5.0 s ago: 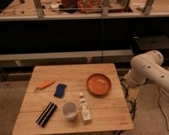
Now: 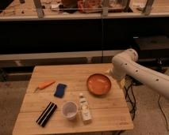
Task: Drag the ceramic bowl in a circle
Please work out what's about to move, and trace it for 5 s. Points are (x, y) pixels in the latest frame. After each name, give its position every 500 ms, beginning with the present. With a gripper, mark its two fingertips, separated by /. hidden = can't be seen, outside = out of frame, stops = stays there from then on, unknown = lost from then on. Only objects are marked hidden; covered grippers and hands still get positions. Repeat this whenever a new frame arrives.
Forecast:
robot's right gripper: (120, 86)/(105, 75) (118, 87)/(103, 77) (117, 88)/(102, 79) (115, 88)/(100, 80) (114, 89)/(99, 81) (113, 89)/(98, 82) (113, 90)/(98, 82) (112, 90)/(97, 82) stops

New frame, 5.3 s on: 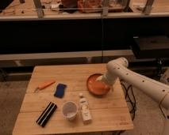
orange ceramic bowl: (99, 85) (99, 85) (99, 85) (99, 85) (99, 85) (99, 85) (99, 85) (99, 85) (98, 84) (96, 83) (94, 82)
robot's right gripper: (111, 90)/(96, 82) (110, 90)/(95, 82) (110, 90)/(95, 82) (110, 90)/(95, 82) (109, 90)/(95, 82) (109, 90)/(94, 82) (109, 90)/(94, 82) (108, 90)/(94, 82) (109, 92)/(95, 84) (106, 91)/(99, 87) (105, 91)/(98, 87)

